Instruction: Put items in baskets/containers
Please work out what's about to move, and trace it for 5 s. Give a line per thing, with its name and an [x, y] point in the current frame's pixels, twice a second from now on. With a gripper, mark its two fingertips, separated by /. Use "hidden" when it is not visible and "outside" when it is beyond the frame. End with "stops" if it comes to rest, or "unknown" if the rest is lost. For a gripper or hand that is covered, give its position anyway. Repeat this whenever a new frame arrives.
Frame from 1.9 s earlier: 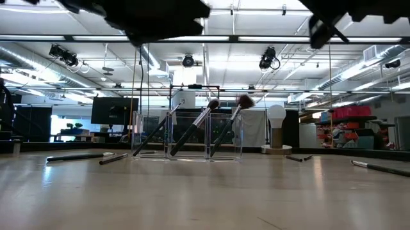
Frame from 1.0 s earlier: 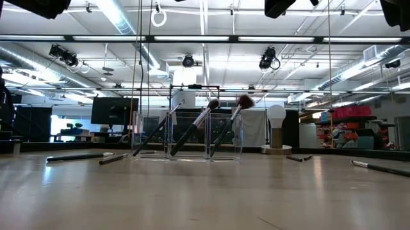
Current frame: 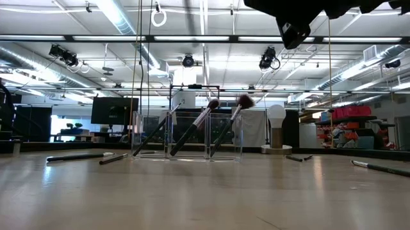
black angled makeup brush: [188, 5] [174, 39] [159, 74] [156, 84] [154, 113] [157, 125] stops
robot's left gripper: outside [161, 31]/[161, 30] [170, 59]/[170, 59] [168, 66]/[168, 65] [169, 95]/[170, 94] [168, 98]/[172, 96] [152, 65]/[155, 60] [86, 105]/[91, 105] [93, 142]/[105, 139] [96, 146]/[106, 143] [95, 152]/[105, 150]

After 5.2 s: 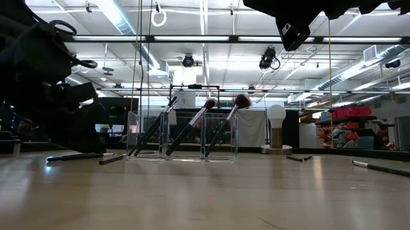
slim black makeup brush: [82, 156] [68, 155] [58, 141] [68, 97] [90, 54] [112, 43] [133, 32] [135, 28] [190, 44] [224, 91] [222, 120]
robot's left gripper: [94, 154]/[103, 154] [85, 160]/[87, 160] [78, 154]/[78, 154] [107, 103]/[107, 103] [128, 28]/[128, 26] [167, 15]/[167, 13] [175, 3]/[174, 0] [173, 8]/[173, 5] [175, 26]/[170, 7] [178, 44]/[174, 20] [177, 45]/[174, 22]
robot's right gripper: outside/[244, 2] outside/[245, 3] outside/[245, 6] outside/[245, 6] [221, 20]/[220, 32] [170, 18]/[174, 39] outside/[173, 15] outside/[173, 6] [214, 24]/[214, 25] [229, 77]/[230, 77] [225, 95]/[227, 97]

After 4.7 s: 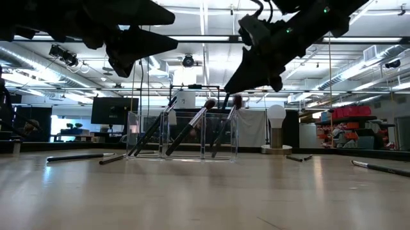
slim black makeup brush: [222, 115] [222, 122] [223, 122] [223, 122] [223, 122] [223, 122] [221, 124] stops
robot's left gripper: [178, 45]/[174, 21] [177, 45]/[174, 22] [177, 46]/[174, 22] [178, 46]/[174, 23] [177, 46]/[174, 23] [177, 47]/[175, 23] [178, 47]/[175, 23] [177, 48]/[174, 26] [175, 54]/[173, 32] stops
robot's right gripper: [226, 90]/[226, 90] [222, 90]/[225, 94] [232, 46]/[233, 54] [228, 86]/[228, 86] [224, 80]/[224, 80] [228, 99]/[228, 100] [230, 102]/[230, 102] [248, 82]/[248, 82] [368, 143]/[369, 144] [353, 166]/[360, 167] [355, 175]/[356, 173]

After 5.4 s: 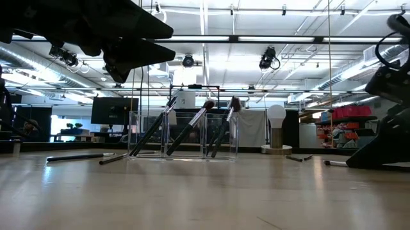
black and silver eyeshadow brush: [373, 167] [361, 54] [356, 2] [315, 6] [241, 121] [170, 202] [164, 203] [177, 201] [173, 189] [206, 175] [214, 172]
robot's left gripper: [175, 56]/[172, 36] [205, 21]/outside outside outside outside [189, 16]/[189, 16] [74, 79]/[70, 78] [146, 157]/[107, 174] [122, 214]/[109, 220] [181, 174]/[180, 174] [200, 156]/[200, 156]
robot's right gripper: [349, 171]/[349, 171] [298, 3]/[298, 4] outside outside outside [277, 82]/[275, 91] [259, 72]/[253, 92] [259, 75]/[252, 95] [256, 66]/[250, 88] [272, 112]/[263, 124] [257, 163]/[252, 159]

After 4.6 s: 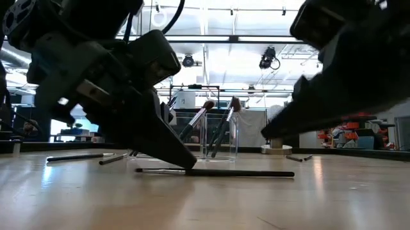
clear three-compartment organizer: [183, 137] [183, 137] [183, 137] [183, 137] [183, 137] [183, 137] [183, 137] [183, 137] [183, 137] [178, 136] [171, 136]
thin black makeup brush: [154, 128] [154, 128] [154, 128] [154, 128] [154, 128] [154, 128] [154, 128] [154, 128] [154, 128] [149, 128] [141, 128]
thick round-tipped makeup brush: [191, 127] [191, 127] [191, 127] [191, 127] [191, 127] [191, 127] [191, 127] [191, 127] [191, 127] [186, 128] [179, 129]
fluffy brown-bristled makeup brush: [225, 127] [225, 127] [225, 127] [225, 127] [225, 127] [225, 127] [225, 127] [225, 127] [225, 127] [220, 127] [213, 127]
black angled makeup brush: [156, 127] [156, 127] [156, 127] [156, 127] [156, 127] [156, 127] [156, 127] [156, 127] [156, 127] [150, 126] [143, 126]
slim black makeup brush: [220, 125] [220, 125] [220, 125] [220, 125] [220, 125] [220, 125] [220, 125] [220, 125] [220, 125] [215, 125] [209, 126]
black and silver eyeshadow brush: [215, 172] [214, 172] [219, 171] [225, 170] [262, 96] [279, 32] [274, 16] [226, 11] [192, 42] [180, 74] [173, 105]
black fine-tipped makeup brush: [81, 157] [81, 157] [81, 157] [81, 157] [81, 157] [81, 157] [81, 157] [81, 157] [81, 157] [72, 156] [62, 156]
slender black makeup brush: [124, 157] [124, 157] [124, 157] [124, 157] [124, 157] [124, 157] [124, 157] [124, 157] [124, 157] [103, 157] [76, 156]
robot's left gripper: [191, 167]/[190, 167] [206, 148]/[206, 148] [189, 56]/[188, 55] [143, 37]/[141, 34] [159, 65]/[139, 41] [217, 7]/outside outside outside [181, 13]/[181, 13] [175, 68]/[174, 68] [174, 91]/[174, 91]
robot's right gripper: [273, 128]/[264, 137] [248, 176]/[244, 171] [223, 197]/[223, 191] [235, 194]/[235, 194] [267, 114]/[266, 114] outside outside [269, 14]/[267, 21] [299, 25]/[293, 38] [299, 36]/[294, 47] [299, 36]/[294, 47]

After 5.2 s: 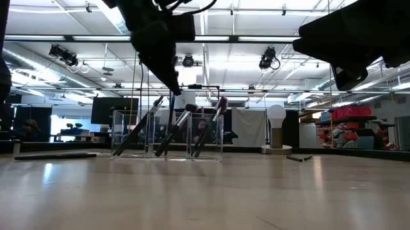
black and silver eyeshadow brush: [170, 118] [170, 130] stops
black fine-tipped makeup brush: [58, 155] [48, 154] [39, 154] [38, 154] [40, 154] [39, 154] [36, 154] [41, 104] [64, 45] [123, 10] [168, 22]
robot's left gripper: [179, 94]/[179, 93] [196, 80]/[199, 79] [113, 79]/[110, 80] [48, 112]/[56, 113] [48, 150]/[59, 151] [53, 156]/[58, 157] [55, 157]/[56, 157] [62, 129]/[62, 129] [106, 41]/[107, 40] [159, 9]/[159, 7] [187, 12]/[188, 11]
robot's right gripper: [299, 37]/[294, 48] [300, 42]/[294, 53] [302, 60]/[297, 69] [299, 61]/[294, 70] [293, 63]/[289, 72] [293, 63]/[289, 72] [293, 63]/[289, 72] [293, 63]/[289, 72] [291, 44]/[286, 56] [212, 6]/[214, 26] outside/[197, 21]

